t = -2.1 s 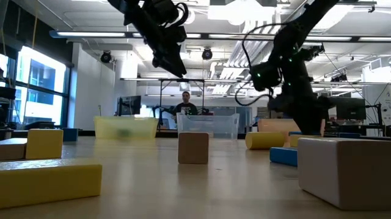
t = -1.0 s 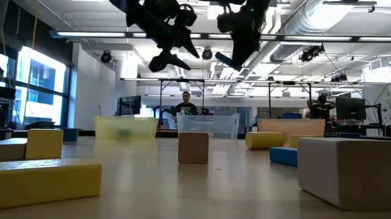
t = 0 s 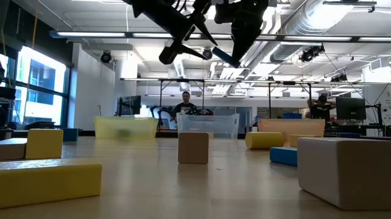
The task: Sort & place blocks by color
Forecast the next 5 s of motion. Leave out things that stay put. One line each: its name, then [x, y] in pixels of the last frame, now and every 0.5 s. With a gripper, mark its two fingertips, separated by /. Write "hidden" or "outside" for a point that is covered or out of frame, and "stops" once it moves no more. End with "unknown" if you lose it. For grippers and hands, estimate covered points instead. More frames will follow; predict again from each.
flat blue block: [225, 58] [220, 54] [217, 53] [216, 53] [212, 57] [192, 75] [160, 94] [138, 102] [135, 109] [132, 134] [132, 134]
robot's left gripper: [208, 58]/[217, 46] [208, 58]/[217, 46] [208, 56]/[215, 47] [211, 52]/[213, 50] [211, 53]/[213, 51] [189, 73]/[191, 72] [158, 88]/[159, 88] [135, 94]/[137, 94] [133, 94]/[136, 94] [132, 94]/[137, 94] [149, 89]/[154, 87]
robot's right gripper: [233, 65]/[233, 65] [225, 62]/[225, 62] [221, 60]/[221, 60] [220, 60]/[220, 60] [221, 62]/[222, 61] [221, 61]/[224, 61] [221, 65]/[228, 67] [222, 67]/[230, 70] [222, 66]/[230, 70] [226, 62]/[233, 68] [252, 57]/[251, 66]

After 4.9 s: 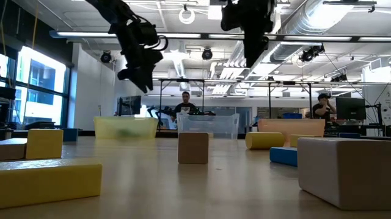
yellow cylinder: [265, 141] [265, 141] [265, 141] [265, 141] [264, 140] [249, 130] [215, 105] [199, 95] [214, 116] [223, 130] [220, 132]
robot's left gripper: [145, 92]/[150, 89] [156, 67]/[161, 63] [145, 34]/[150, 28] [143, 33]/[149, 27] [143, 35]/[148, 29] [140, 37]/[145, 34] [136, 40]/[141, 38] [140, 48]/[144, 47] [141, 62]/[145, 62] stops
robot's right gripper: [247, 58]/[249, 67] [263, 63]/[252, 71] [269, 101]/[254, 106] [270, 133]/[257, 133] [264, 145]/[257, 144] [252, 137]/[249, 138] [207, 103]/[209, 104] [192, 90]/[195, 91] [210, 118]/[213, 118] [215, 128]/[219, 128] [212, 127]/[221, 128]

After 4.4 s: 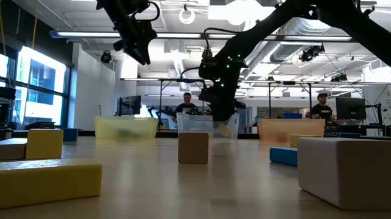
yellow cylinder: [224, 130] [220, 131] [217, 133] stops
blue cube: [70, 135] [70, 135] [70, 135] [70, 135] [70, 135] [70, 135] [70, 135] [70, 135] [70, 135] [70, 135] [89, 125]
robot's left gripper: [142, 64]/[147, 63] [143, 63]/[147, 63] [141, 63]/[145, 63] [124, 71]/[128, 72] [109, 76]/[115, 76] [94, 93]/[101, 93] [75, 106]/[82, 107] [79, 112]/[85, 113] [70, 126]/[76, 127] [68, 134]/[72, 135] [72, 134]/[74, 134]
robot's right gripper: [216, 128]/[220, 128] [212, 128]/[221, 128] [203, 110]/[212, 112] [197, 81]/[206, 84] [203, 70]/[210, 72] [209, 72]/[213, 73] [208, 72]/[210, 73] [205, 70]/[208, 73] stops

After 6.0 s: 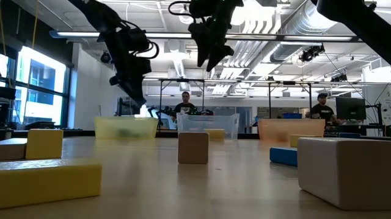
flat blue block: [132, 134] [132, 134] [135, 133] [140, 131] stops
blue cube: [138, 102] [132, 115] [124, 127] [115, 133] stops
robot's left gripper: [136, 100]/[139, 100] [129, 115]/[133, 115] [127, 117]/[134, 117] [126, 107]/[134, 106] [129, 88]/[136, 86] [120, 71]/[125, 66] [102, 62]/[106, 52] [108, 47]/[110, 34] [113, 37]/[113, 23] stops
robot's right gripper: [200, 67]/[208, 72] [196, 64]/[205, 69] [194, 62]/[203, 67] [191, 58]/[201, 64] [199, 55]/[210, 62] [220, 69]/[232, 74] [234, 57]/[251, 65] [250, 31]/[276, 46] outside/[313, 9] outside/[351, 20] [285, 92]/[367, 104]

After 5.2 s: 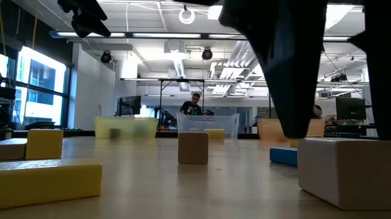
tan cube: [347, 173] [347, 173] [252, 147] [221, 99] [211, 88] [228, 87] [262, 94] [283, 110] [289, 126] [289, 132] [288, 134]
robot's left gripper: [113, 36]/[111, 22] [114, 36]/[110, 23] [117, 38]/[111, 28] [125, 43]/[123, 37] [132, 37]/[135, 34] [127, 43]/[133, 41] [124, 46]/[131, 45] stops
robot's right gripper: [297, 138]/[389, 144] [304, 166]/[356, 166] [232, 140]/[257, 142] [212, 98]/[225, 97] [206, 86]/[212, 85] [215, 89]/[218, 86] [258, 92]/[261, 90] [279, 112]/[284, 111] [287, 124]/[293, 123] [285, 124]/[295, 122] [278, 109]/[289, 111]

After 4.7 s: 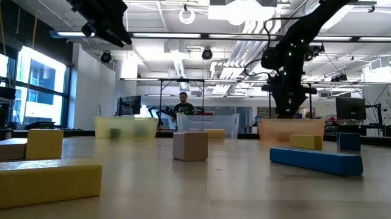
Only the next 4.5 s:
yellow rectangular block: [306, 142] [306, 142] [306, 142] [306, 142] [306, 142] [282, 128] [229, 85] [210, 53] [208, 77] [212, 110]
robot's left gripper: [123, 46]/[131, 44] [123, 46]/[131, 44] [123, 46]/[131, 45] [124, 46]/[131, 45] [125, 46]/[132, 45] [125, 46]/[131, 45] [125, 45]/[133, 45] [127, 55]/[136, 55] [131, 66]/[141, 65] [132, 72]/[143, 72]
robot's right gripper: [280, 116]/[290, 116] [280, 107]/[291, 109] [284, 112]/[298, 112] [293, 133]/[311, 133] [297, 147]/[309, 148] [274, 134]/[277, 135] [222, 87]/[224, 89] [206, 52]/[207, 53] [203, 78]/[204, 79] [210, 116]/[211, 116]

